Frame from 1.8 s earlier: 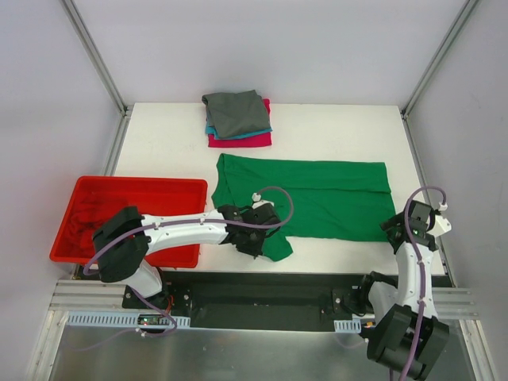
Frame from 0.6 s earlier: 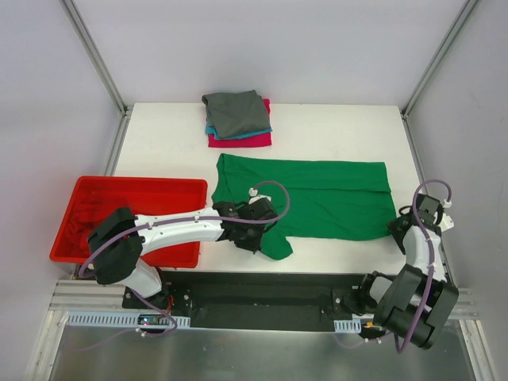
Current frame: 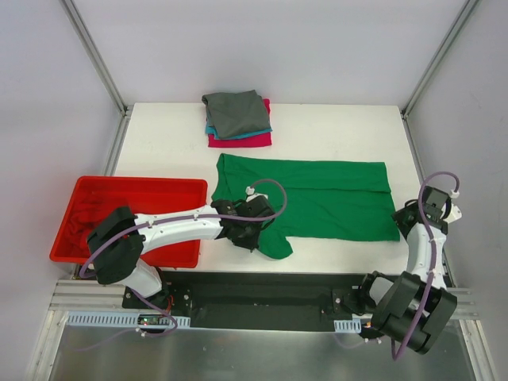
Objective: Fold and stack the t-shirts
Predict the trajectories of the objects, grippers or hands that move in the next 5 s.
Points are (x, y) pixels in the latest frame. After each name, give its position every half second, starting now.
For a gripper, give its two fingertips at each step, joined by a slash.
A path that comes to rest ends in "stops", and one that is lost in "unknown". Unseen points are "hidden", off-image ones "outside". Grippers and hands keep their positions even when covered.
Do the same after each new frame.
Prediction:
green t-shirt: (300, 202) (300, 202) (300, 201) (300, 200) (299, 198) (298, 193) (300, 190) (301, 187) stops
robot's left gripper: (252, 247)/(253, 247) (252, 246)/(252, 246) (249, 246)/(250, 247) (250, 239)/(250, 239) (246, 222)/(247, 222) (244, 200)/(244, 200) (239, 186)/(240, 186) (238, 177)/(239, 177) (239, 170)/(239, 170) (242, 164)/(242, 164) (229, 166)/(244, 163)
robot's right gripper: (398, 221)/(408, 236) (391, 226)/(401, 240) (392, 229)/(398, 239) (392, 231)/(392, 231) (384, 211)/(384, 211) (387, 193)/(387, 193) (387, 194)/(387, 194) (389, 195)/(389, 195) (390, 194)/(390, 194) (391, 193)/(391, 193) (392, 184)/(401, 193)

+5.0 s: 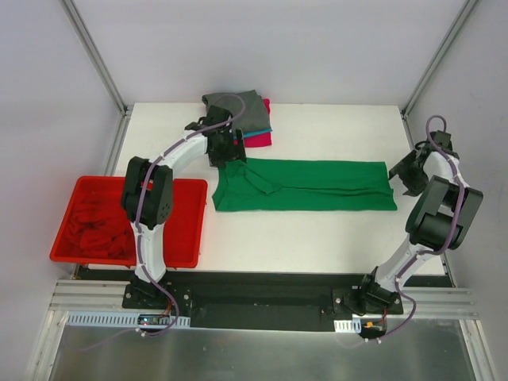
robot's left gripper: (227, 166)/(246, 161) (233, 177)/(257, 173) (235, 190)/(258, 186) (253, 189)/(275, 184) (258, 190)/(280, 185) (263, 179)/(285, 173) (272, 158)/(294, 154) (259, 168)/(282, 166) (270, 169)/(292, 166) (268, 165)/(290, 162) (255, 170)/(278, 168)
robot's right gripper: (392, 180)/(404, 193) (364, 178)/(386, 193) (350, 175)/(370, 188) (350, 180)/(370, 194) (350, 180)/(369, 194) (351, 180)/(369, 194) (352, 180)/(370, 194) (352, 180)/(371, 194) (353, 183)/(373, 197) (353, 180)/(374, 193) (331, 165)/(353, 173)

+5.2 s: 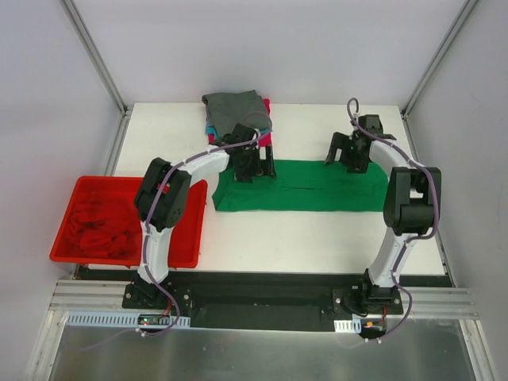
green t-shirt: (303, 185) (303, 198) (308, 216) (306, 215) (304, 214) (305, 216) (306, 208) (304, 190) stops
robot's left gripper: (253, 180)/(276, 177) (274, 166)/(295, 160) (311, 162)/(326, 154) (313, 153)/(324, 143) (287, 144)/(299, 140) (222, 211)/(242, 209) (222, 208)/(243, 207) (234, 197)/(255, 195) (244, 211)/(266, 211) (248, 236)/(270, 239) (261, 240)/(276, 242)
robot's right gripper: (326, 164)/(347, 171) (315, 212)/(336, 221) (277, 253)/(297, 255) (289, 226)/(313, 226) (308, 203)/(334, 203) (288, 174)/(311, 168) (293, 166)/(315, 165) (296, 143)/(317, 150) (303, 142)/(325, 146) (338, 183)/(359, 195) (322, 227)/(341, 238)

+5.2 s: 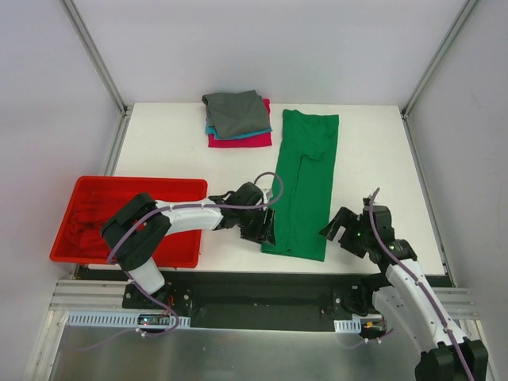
green t-shirt: (302, 187) (302, 187) (301, 187) (300, 187) (300, 187) (295, 193) (288, 205) (292, 190) (293, 182) stops
robot's left gripper: (262, 242)/(274, 244) (262, 245)/(266, 245) (261, 246)/(262, 246) (260, 246)/(261, 246) (260, 246)/(261, 247) (255, 252)/(255, 252) (241, 266)/(241, 266) (261, 216)/(262, 216) (267, 185)/(268, 185) (272, 175)/(272, 175) (269, 175)/(270, 175)
robot's right gripper: (321, 233)/(341, 245) (322, 233)/(344, 243) (314, 248)/(338, 253) (310, 256)/(329, 259) (312, 257)/(323, 259) (314, 263)/(314, 263) (298, 280)/(298, 280) (308, 237)/(308, 237) (317, 206)/(317, 206) (316, 194)/(316, 194) (319, 192)/(319, 192)

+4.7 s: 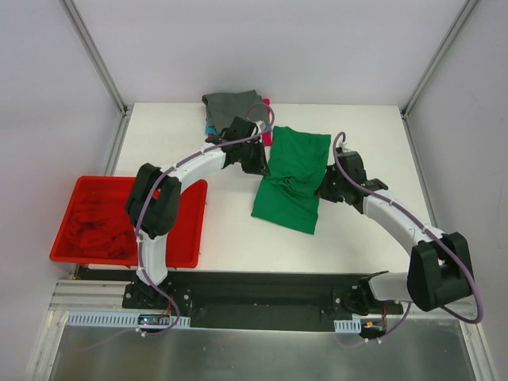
robot's left gripper: (269, 173)/(270, 173) (268, 176)/(270, 176) (252, 180)/(274, 179) (223, 214)/(247, 212) (223, 216)/(247, 213) (236, 209)/(256, 205) (249, 208)/(257, 206) (253, 208)/(254, 208) (249, 212)/(249, 212) stops
robot's right gripper: (316, 193)/(316, 193) (319, 193)/(320, 193) (312, 181)/(336, 189) (281, 198)/(304, 198) (263, 177)/(285, 176) (287, 191)/(310, 185) (300, 220)/(324, 216) (299, 228)/(322, 220) (288, 233)/(304, 222) (293, 235)/(303, 227) (295, 234)/(300, 231)

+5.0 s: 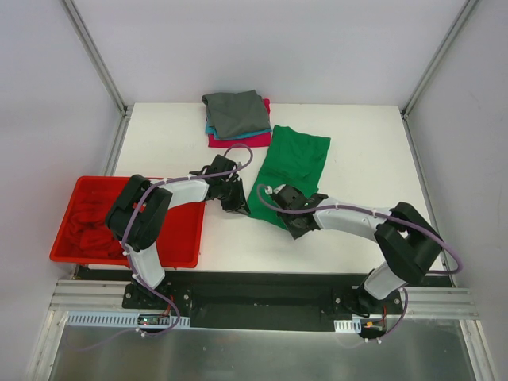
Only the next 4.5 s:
green t-shirt: (290, 179) (282, 196) (264, 230) (265, 233) (269, 230) (273, 227) (278, 223) stops
robot's left gripper: (248, 213)/(249, 213) (233, 215)/(233, 215) (215, 207)/(215, 207) (214, 205)/(214, 205) (231, 193)/(232, 193) (255, 185)/(255, 185) (276, 181)/(276, 181) (252, 175)/(253, 175) (251, 175)/(252, 175) (279, 176)/(279, 176)
robot's right gripper: (296, 233)/(299, 231) (278, 250)/(278, 250) (236, 269)/(236, 269) (243, 262)/(243, 262) (266, 249)/(266, 249) (279, 244)/(279, 244) (289, 240)/(289, 240) (261, 240)/(261, 240) (254, 239)/(254, 239) (275, 241)/(275, 241)

